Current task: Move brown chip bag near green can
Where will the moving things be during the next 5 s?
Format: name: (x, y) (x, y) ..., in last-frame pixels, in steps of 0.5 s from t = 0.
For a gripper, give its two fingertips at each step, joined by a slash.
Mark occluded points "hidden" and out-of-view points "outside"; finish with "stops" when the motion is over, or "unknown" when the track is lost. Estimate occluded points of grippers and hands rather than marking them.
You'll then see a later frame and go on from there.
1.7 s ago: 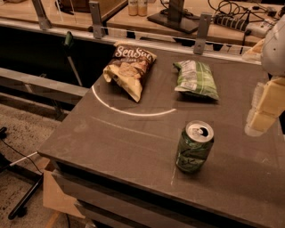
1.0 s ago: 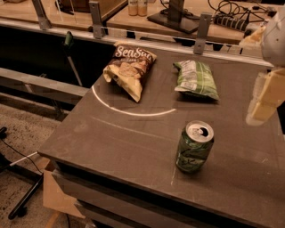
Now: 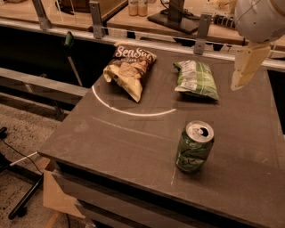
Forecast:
brown chip bag: (130, 69) (130, 69) (130, 69) (130, 69) (129, 69) (128, 69) (126, 68) stops
robot gripper: (208, 4)/(234, 89) (198, 5)/(224, 88) (163, 9)/(191, 82) (142, 19)/(172, 83) (130, 32)/(158, 84) (122, 46)/(147, 85) (115, 61)/(136, 85) (122, 73)/(129, 79) (129, 73)/(132, 76) (132, 72)/(135, 74) (135, 70)/(138, 73)

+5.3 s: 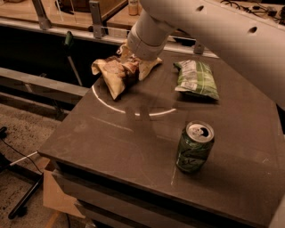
brown chip bag: (124, 68) (124, 68) (124, 68) (124, 68) (124, 68) (125, 68) (129, 66) (147, 65) (166, 69) (175, 77) (179, 87)
green chip bag: (196, 80) (196, 80) (196, 80) (196, 80) (196, 80) (196, 80) (196, 80) (205, 83) (224, 90) (234, 94) (240, 97)
robot gripper: (121, 61)/(141, 80) (105, 47)/(145, 85) (94, 42)/(140, 86) (94, 48)/(135, 86) (100, 61)/(129, 84) (107, 68)/(127, 82) (114, 70)/(124, 75) (130, 66)/(138, 70) (149, 67)/(157, 72) (160, 76)/(168, 81) (166, 86)/(175, 92)

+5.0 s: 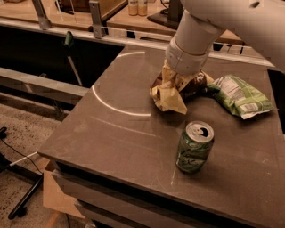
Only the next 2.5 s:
brown chip bag: (179, 87) (183, 92) (187, 96) (189, 99) stops
green chip bag: (240, 97) (244, 98) (249, 100) (252, 101) stops
robot gripper: (166, 86)/(175, 92) (173, 95)/(182, 100) (179, 100)/(189, 106) (176, 99)/(199, 112) (161, 89)/(218, 126) (162, 56)/(222, 100)

